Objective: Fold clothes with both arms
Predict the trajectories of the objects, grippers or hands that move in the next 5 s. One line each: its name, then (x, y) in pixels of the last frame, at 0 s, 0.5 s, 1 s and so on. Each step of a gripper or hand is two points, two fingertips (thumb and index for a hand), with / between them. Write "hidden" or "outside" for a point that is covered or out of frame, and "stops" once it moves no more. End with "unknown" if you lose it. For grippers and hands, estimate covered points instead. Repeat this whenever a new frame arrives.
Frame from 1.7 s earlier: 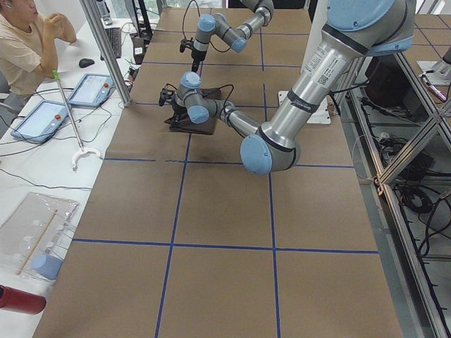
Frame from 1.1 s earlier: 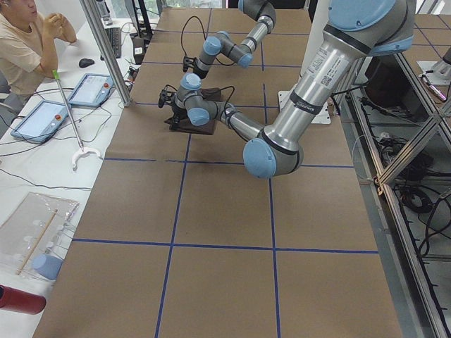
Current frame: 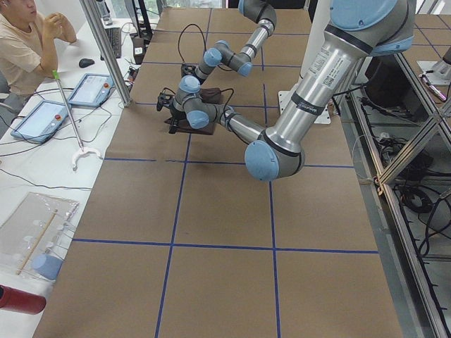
dark brown cloth: (195, 111) (192, 109) (190, 108) stops
robot's right gripper: (187, 94)/(187, 92) (177, 88)/(177, 88) (169, 89)/(170, 83) (186, 97)/(185, 85) (195, 103)/(193, 90) (196, 103)/(193, 92) (196, 102)/(194, 94) (197, 102)/(195, 96) (197, 103)/(195, 97) (196, 99)/(196, 99) (185, 91)/(185, 91)

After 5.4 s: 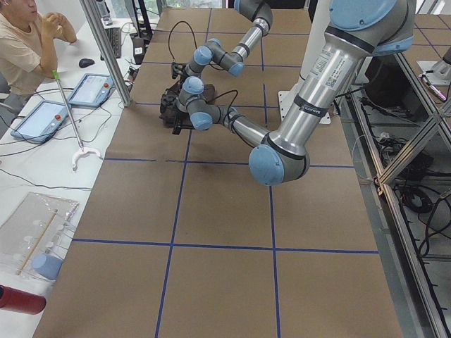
robot's left gripper: (174, 134)/(176, 119) (174, 134)/(176, 119) (174, 135)/(176, 120) (174, 135)/(176, 120) (174, 135)/(176, 120) (174, 135)/(176, 120) (174, 135)/(176, 120) (174, 135)/(176, 120) (174, 135)/(176, 120) (176, 132)/(178, 117) (191, 128)/(196, 114)
robot's right gripper: (179, 91)/(179, 91) (195, 103)/(193, 95) (198, 105)/(196, 96) (197, 103)/(195, 96) (197, 103)/(195, 96) (197, 101)/(196, 99) (193, 97)/(193, 97) (182, 92)/(181, 92) (176, 89)/(176, 89) (170, 85)/(170, 77) (178, 60)/(178, 50)

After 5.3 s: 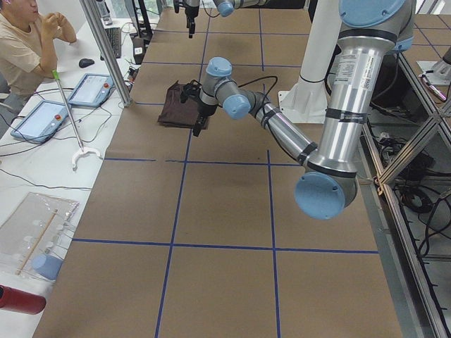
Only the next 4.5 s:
human hand on the left: (49, 15)/(56, 17) (50, 15)/(56, 16) (50, 15)/(57, 16) (51, 14)/(58, 15) (50, 15)/(58, 17) (51, 16)/(59, 17) (49, 16)/(57, 17) (45, 16)/(51, 16) (40, 16)/(46, 15) (38, 16)/(42, 14)
human hand on the right: (54, 17)/(51, 16) (54, 16)/(52, 15) (55, 16)/(53, 13) (56, 16)/(54, 12) (55, 16)/(53, 14) (56, 16)/(54, 13) (58, 17)/(59, 13) (63, 17)/(69, 12) (68, 18)/(78, 12) (63, 15)/(75, 6)
robot's left gripper: (195, 135)/(202, 121) (194, 178)/(205, 162) (215, 228)/(220, 204) (229, 252)/(230, 226) (230, 250)/(230, 225) (225, 242)/(227, 217) stops
robot's right gripper: (190, 39)/(188, 30) (216, 15)/(213, 7) (237, 5)/outside (244, 4)/outside stops

